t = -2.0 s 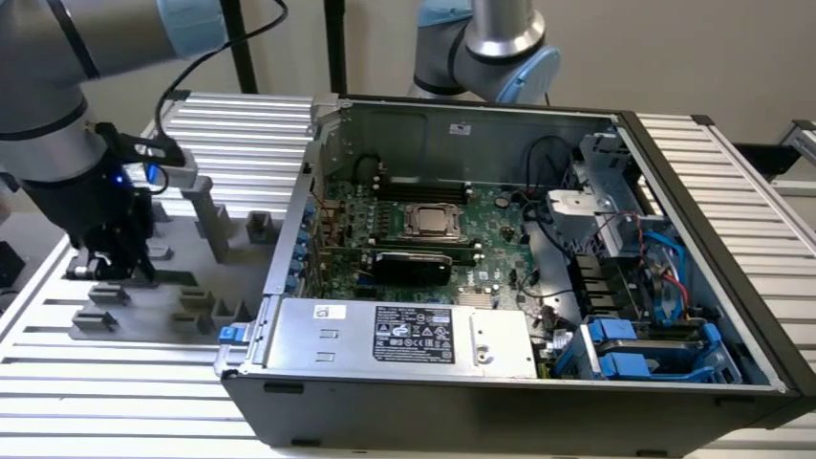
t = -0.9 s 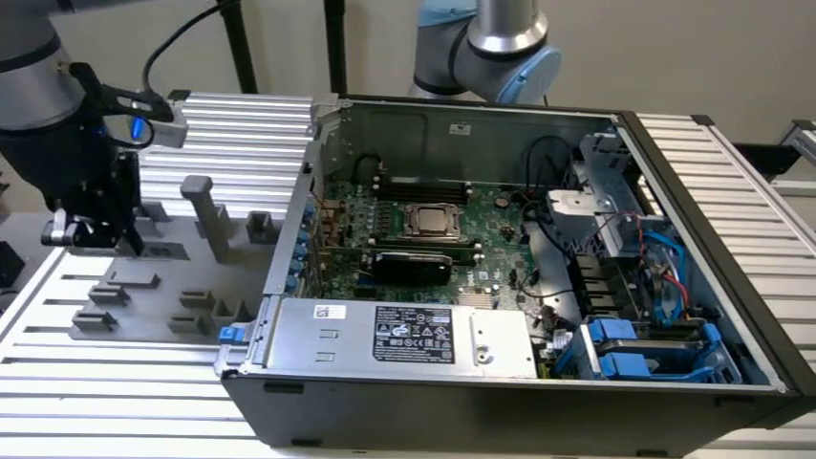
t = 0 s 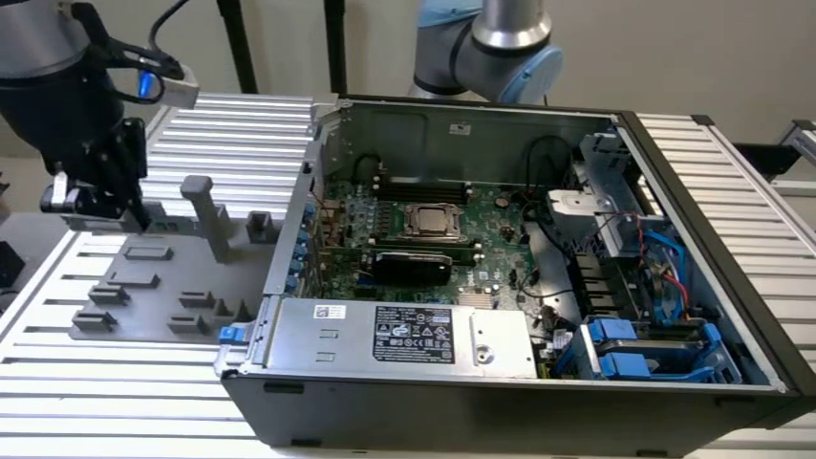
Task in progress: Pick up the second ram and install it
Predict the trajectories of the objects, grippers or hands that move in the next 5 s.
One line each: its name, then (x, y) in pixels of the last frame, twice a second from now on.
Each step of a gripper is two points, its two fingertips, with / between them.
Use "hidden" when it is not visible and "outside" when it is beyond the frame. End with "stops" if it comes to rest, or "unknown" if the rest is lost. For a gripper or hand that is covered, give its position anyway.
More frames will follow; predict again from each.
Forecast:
green RAM stick: (130, 224) (143, 208) (156, 191) (175, 179) (197, 169) (218, 160) (242, 156) (268, 155) (297, 154) (323, 153) (349, 152)
gripper: (140, 227)/(140, 227) (152, 212)/(152, 212) (167, 196)/(167, 196) (183, 179)/(183, 179) (204, 167)/(204, 167) (228, 161)/(228, 161) (254, 162)/(254, 162) (279, 162)/(279, 162) (304, 161)/(304, 161) (328, 159)/(328, 159) (353, 157)/(353, 157)

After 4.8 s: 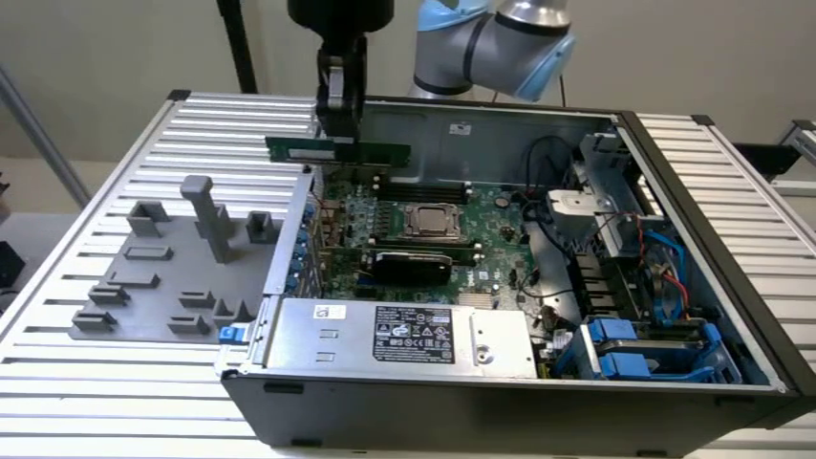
green RAM stick: (338, 152) (364, 152) (387, 153) (409, 154) (424, 154) (430, 153) (432, 155) stops
gripper: (343, 158)/(343, 158) (368, 157)/(368, 157) (392, 158)/(392, 158) (414, 158)/(414, 158) (430, 159)/(430, 159) (437, 158)/(437, 158) stops

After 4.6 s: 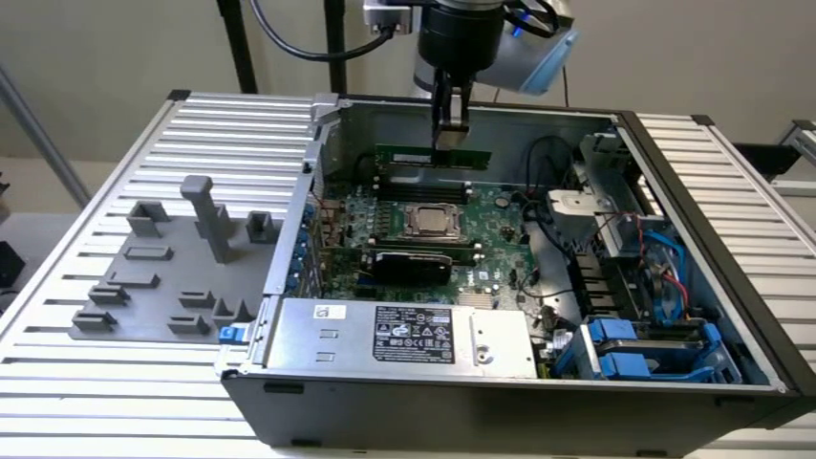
green RAM stick: (433, 158) (433, 161) (433, 164) (432, 167) (432, 173) (431, 180) (431, 187) (430, 194) (429, 201) (428, 207) (427, 212)
gripper: (440, 161)/(440, 161) (440, 161)/(440, 161) (440, 164)/(440, 164) (439, 170)/(439, 170) (438, 176)/(438, 176) (437, 183)/(437, 183) (437, 190)/(437, 190) (436, 198)/(436, 198) (436, 205)/(436, 205) (435, 210)/(435, 210) (434, 215)/(434, 215)

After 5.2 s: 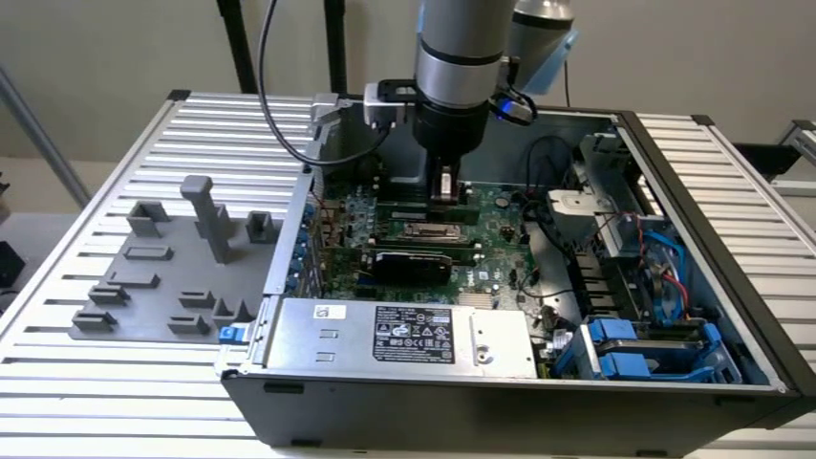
green RAM stick: (427, 214) (427, 220) (426, 226) (427, 230) (428, 233) stops
gripper: (434, 217)/(434, 217) (433, 222)/(433, 222) (432, 227)/(432, 227) (433, 232)/(433, 232) (435, 235)/(435, 235) stops

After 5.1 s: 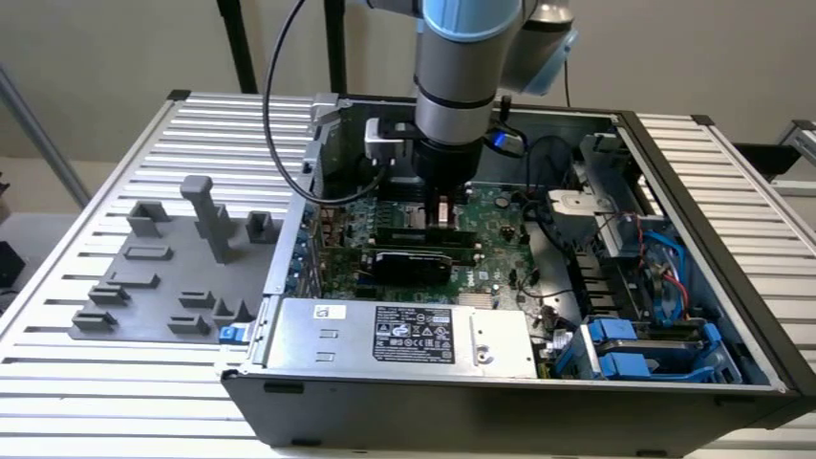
gripper: (432, 239)/(432, 239) (432, 239)/(432, 239) (432, 240)/(432, 240) (432, 240)/(432, 240) (432, 240)/(432, 240) (431, 240)/(431, 240) (431, 240)/(431, 240) (431, 240)/(431, 240) (431, 241)/(431, 241) (431, 242)/(431, 242) (431, 212)/(434, 261)

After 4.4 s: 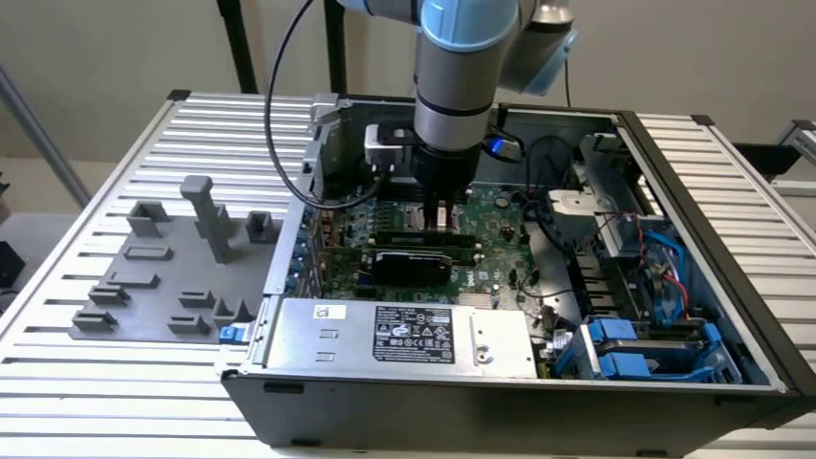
gripper: (431, 242)/(431, 242) (431, 213)/(434, 261) (431, 207)/(435, 255) (431, 229)/(431, 232) (430, 229)/(430, 229) (430, 229)/(430, 229) (430, 230)/(430, 230) (429, 232)/(429, 232) stops

